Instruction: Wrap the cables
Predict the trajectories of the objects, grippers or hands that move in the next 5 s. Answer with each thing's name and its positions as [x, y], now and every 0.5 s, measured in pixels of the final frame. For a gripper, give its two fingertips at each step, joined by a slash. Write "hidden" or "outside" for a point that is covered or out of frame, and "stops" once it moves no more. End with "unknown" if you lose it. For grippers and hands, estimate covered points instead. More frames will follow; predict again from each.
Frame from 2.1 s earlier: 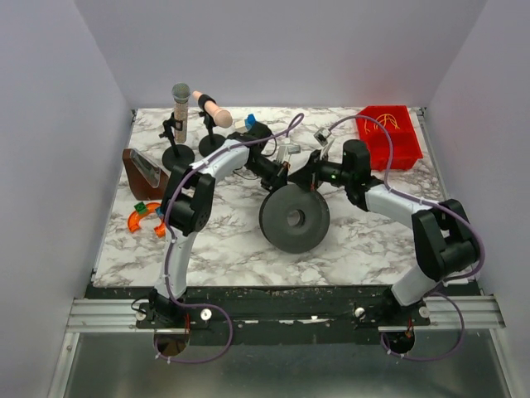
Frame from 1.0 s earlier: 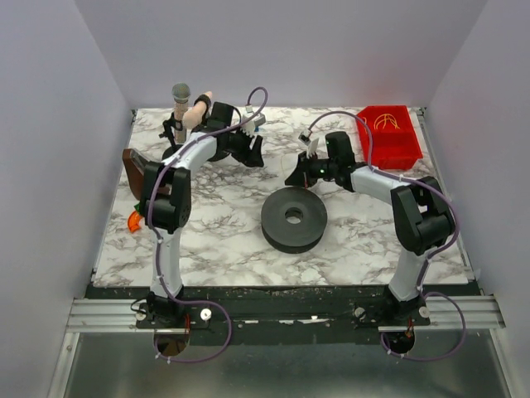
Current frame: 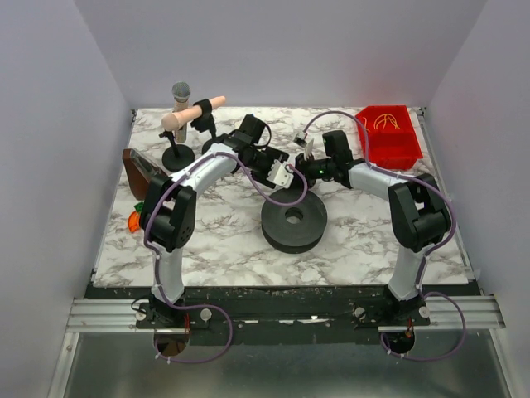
thin yellow cable: hidden hidden [279, 183] [271, 198] [265, 214] [264, 223] [267, 234] [274, 253] stops
robot's left gripper: [281, 162]/[273, 180] [273, 171]/[273, 171] [262, 193]/[262, 193] [262, 213]/[262, 213] [260, 220]/[260, 220] [255, 202]/[255, 202] [245, 227]/[245, 227] [242, 224]/[242, 224] [245, 222]/[245, 222] stops
robot's right gripper: [284, 186]/[284, 186] [282, 186]/[284, 184] [293, 182]/[310, 173] [286, 215]/[299, 198] [288, 240]/[296, 217] [289, 246]/[295, 224] [287, 245]/[292, 226] [283, 234]/[286, 225] [276, 223]/[286, 203] [292, 210]/[305, 187] [288, 207]/[288, 207]

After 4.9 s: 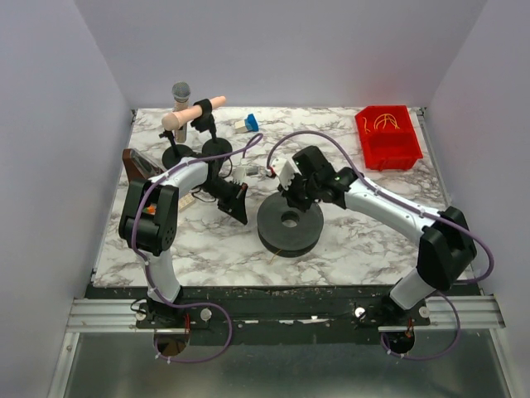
dark grey cable spool: [290, 224] [289, 225] [287, 211] [284, 199] [287, 191] [286, 189] [285, 188] [285, 188] [285, 188] [285, 187] [295, 178]
thin yellow cable: [275, 255] [275, 256] [267, 237] [266, 225] [271, 216] [272, 216] [272, 216] [272, 216] [272, 215] [269, 212] [271, 190]
robot's left gripper: [247, 223]/[247, 223] [248, 223]/[248, 223] [255, 217]/[255, 217] [257, 221]/[257, 221] [272, 221]/[273, 220] [262, 215]/[271, 211] [245, 209]/[263, 210] [239, 206]/[257, 213] [232, 193]/[250, 202] [231, 194]/[249, 203] [229, 190]/[248, 200]
robot's right gripper: [288, 204]/[288, 204] [285, 226]/[285, 226] [282, 206]/[282, 206] [278, 191]/[278, 191] [280, 186]/[280, 186] [279, 185]/[279, 185] [278, 181]/[278, 181] [270, 185]/[283, 169] [279, 209]/[282, 185] [277, 209]/[282, 190] [271, 186]/[287, 177]

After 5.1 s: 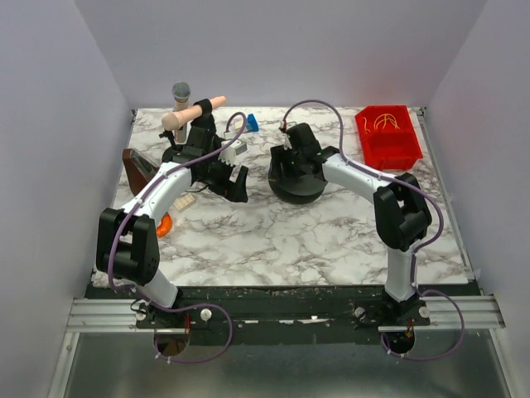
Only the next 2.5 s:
dark grey cable spool: [298, 174] [300, 168] [301, 165] stops
robot's left gripper: [229, 189]/[247, 200] [228, 188]/[246, 199] [226, 189]/[245, 200] [217, 182]/[237, 195] [189, 173]/[215, 176] [179, 172]/[206, 172]
robot's right gripper: [273, 175]/[291, 170] [276, 159]/[295, 159] [272, 157]/[297, 157] [290, 152]/[316, 147] [368, 182]/[396, 185] [378, 184]/[406, 190]

